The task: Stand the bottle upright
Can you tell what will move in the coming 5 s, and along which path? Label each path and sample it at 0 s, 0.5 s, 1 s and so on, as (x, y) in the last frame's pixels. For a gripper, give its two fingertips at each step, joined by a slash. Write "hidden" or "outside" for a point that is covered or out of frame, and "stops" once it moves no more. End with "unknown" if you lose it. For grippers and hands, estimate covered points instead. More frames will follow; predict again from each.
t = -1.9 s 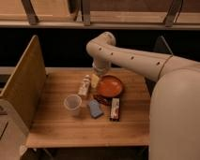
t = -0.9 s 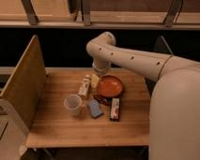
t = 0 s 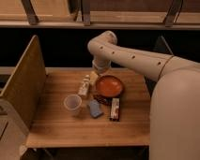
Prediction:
robot's right gripper: (91, 83)/(106, 71) (87, 72)/(105, 68) (86, 69)/(105, 66) (78, 69)/(96, 67) (79, 74)/(96, 72) (79, 75)/(96, 73) (75, 81)/(91, 78) (74, 84)/(90, 81) (77, 86)/(93, 84) (77, 85)/(93, 83) (79, 86)/(90, 84)

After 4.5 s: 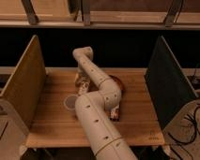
small white labeled bottle: (85, 86) (85, 86) (85, 85) (84, 81) (85, 73) (87, 73) (90, 75) (89, 77) (82, 77) (82, 77) (82, 79)
robot's right gripper: (77, 85)/(93, 83) (79, 86)/(90, 84) (84, 83)/(86, 83) (83, 75)/(84, 75) (83, 67)/(84, 67) (83, 66)/(84, 66) (87, 70)/(88, 70) (84, 72)/(85, 72) (75, 72)/(76, 72) stops

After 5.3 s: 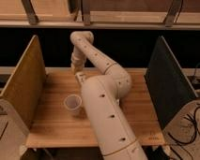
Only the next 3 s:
small white labeled bottle: (83, 81) (87, 85) (83, 82) (79, 79) (77, 78) (78, 79) (79, 80)
robot's right gripper: (77, 74)/(78, 74) (79, 74)/(80, 73) (73, 71)/(74, 70) (68, 67)/(69, 67) (67, 68)/(70, 66) (67, 74)/(76, 66) (69, 77)/(80, 67)

